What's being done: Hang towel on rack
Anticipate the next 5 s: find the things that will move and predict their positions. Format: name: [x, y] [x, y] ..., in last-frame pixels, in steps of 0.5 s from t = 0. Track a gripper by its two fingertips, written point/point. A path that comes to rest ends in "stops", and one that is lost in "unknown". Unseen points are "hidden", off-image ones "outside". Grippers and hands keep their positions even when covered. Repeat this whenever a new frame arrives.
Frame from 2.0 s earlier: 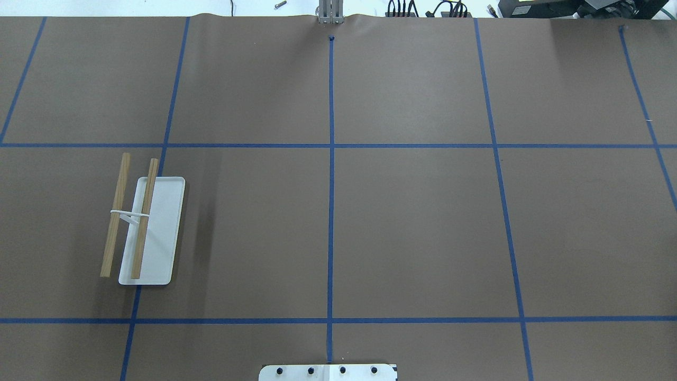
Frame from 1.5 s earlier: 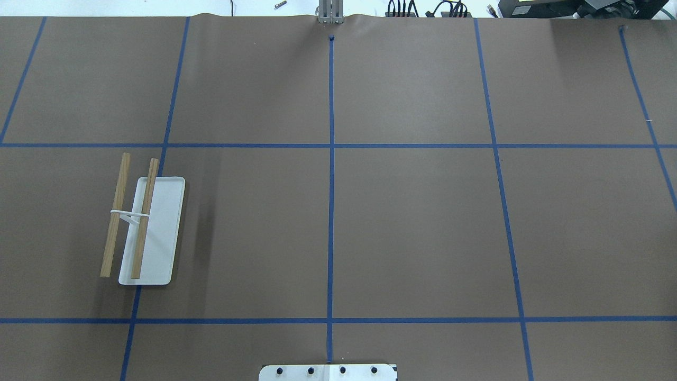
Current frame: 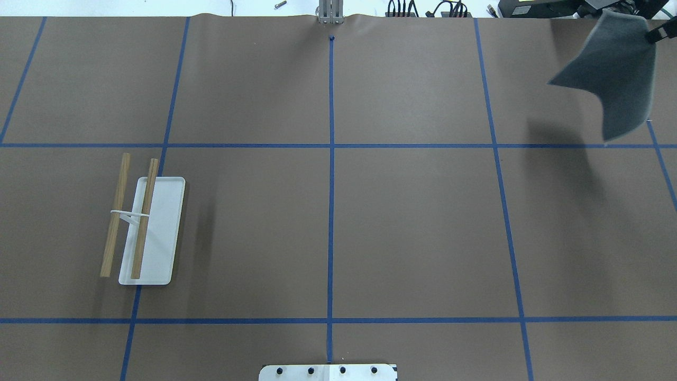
grey and blue towel: [616, 70] [522, 71] [438, 85] [360, 108] [336, 127] [323, 140] [320, 144] [320, 144] [321, 145] stops
robot's left gripper: outside outside/[32, 37] [119, 59]/[155, 37] [233, 102]/[266, 68] [271, 116]/[299, 77] [275, 114]/[300, 75] [277, 114]/[300, 77] [280, 117]/[303, 82] [286, 121]/[307, 90] [295, 116]/[306, 99] [302, 110]/[302, 110]
robot's right gripper: [647, 40]/[647, 40] [547, 40]/[548, 40] [451, 56]/[451, 56] [375, 84]/[376, 83] [339, 103]/[339, 103] [329, 114]/[329, 113] stops

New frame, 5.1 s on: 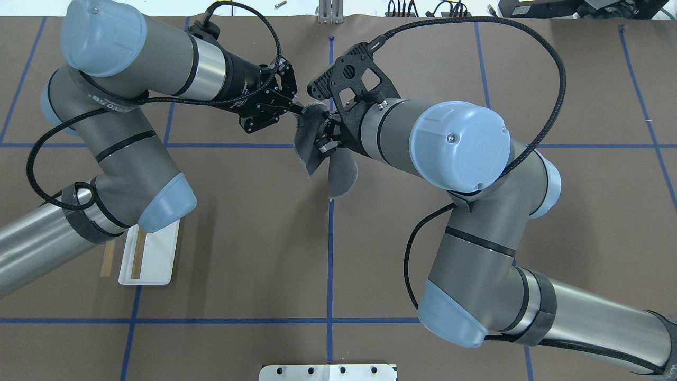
grey and blue towel: [326, 147] [315, 149] [307, 151] [303, 151] [297, 151] [244, 164] [211, 174] [176, 179] [142, 183] [141, 182] [150, 184]
robot's left gripper: [302, 110]/[302, 110] [302, 108]/[302, 108] [301, 104]/[301, 104] [294, 102]/[294, 102] [270, 109]/[270, 109] [216, 117]/[216, 117] [152, 142]/[152, 142] [97, 160]/[97, 160] [50, 144]/[50, 144] [29, 155]/[39, 151] outside/[22, 145]
robot's right gripper: [326, 117]/[327, 117] [326, 116]/[327, 115] [314, 125]/[346, 104] [331, 128]/[377, 109] [424, 102]/[469, 90] [505, 74]/[545, 56] [591, 66]/[626, 47] [655, 74]/outside outside outside outside

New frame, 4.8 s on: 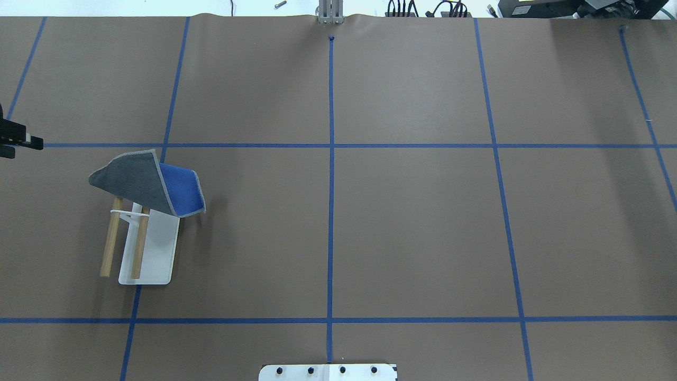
robot's left gripper: [12, 155]/[37, 147] outside outside outside outside outside outside outside stops

